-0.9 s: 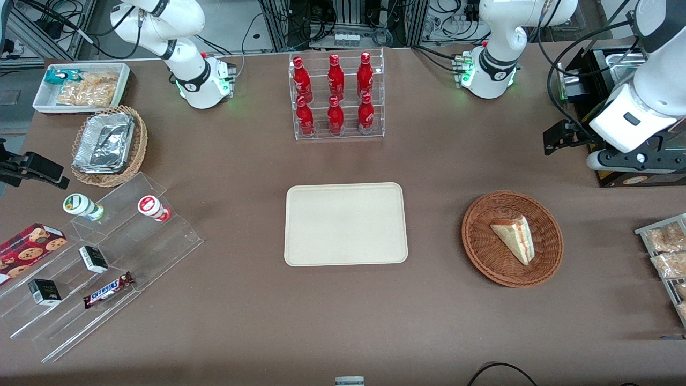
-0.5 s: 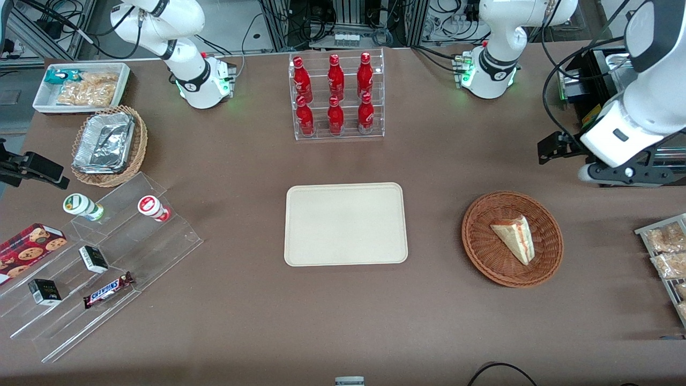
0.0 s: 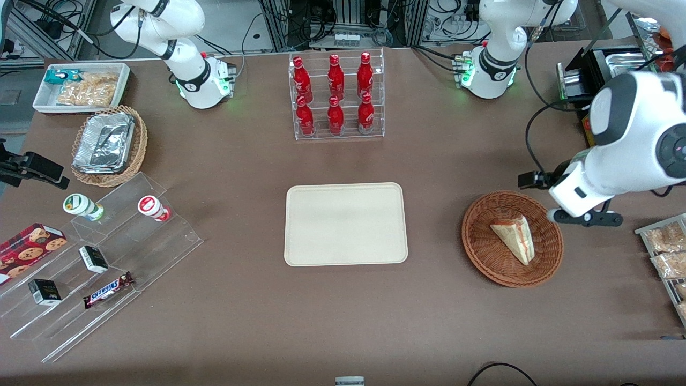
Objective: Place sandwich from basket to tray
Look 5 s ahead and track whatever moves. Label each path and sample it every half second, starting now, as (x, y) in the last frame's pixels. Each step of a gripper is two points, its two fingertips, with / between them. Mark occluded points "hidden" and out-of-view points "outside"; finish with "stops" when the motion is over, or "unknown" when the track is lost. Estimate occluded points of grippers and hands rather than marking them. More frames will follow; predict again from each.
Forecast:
triangular sandwich: (516, 237) (516, 237) (516, 237) (516, 237) (516, 236) (518, 230) (478, 228) (416, 225) (372, 221) (355, 220) (346, 220)
gripper: (523, 186)/(560, 188) (511, 207)/(544, 207) (512, 219)/(542, 211) (512, 238)/(530, 217) (505, 241)/(521, 220) (512, 224)/(518, 217) (497, 218)/(501, 217) (409, 209)/(413, 208) (361, 208)/(366, 207) (346, 207)/(351, 206) (331, 212)/(355, 208)

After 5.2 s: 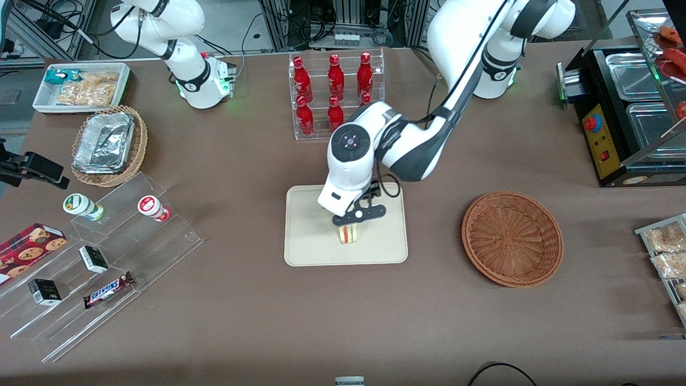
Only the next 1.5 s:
gripper: (337, 207)/(368, 200) (387, 204)/(420, 195) (453, 192)/(489, 187) (544, 153)/(585, 158)

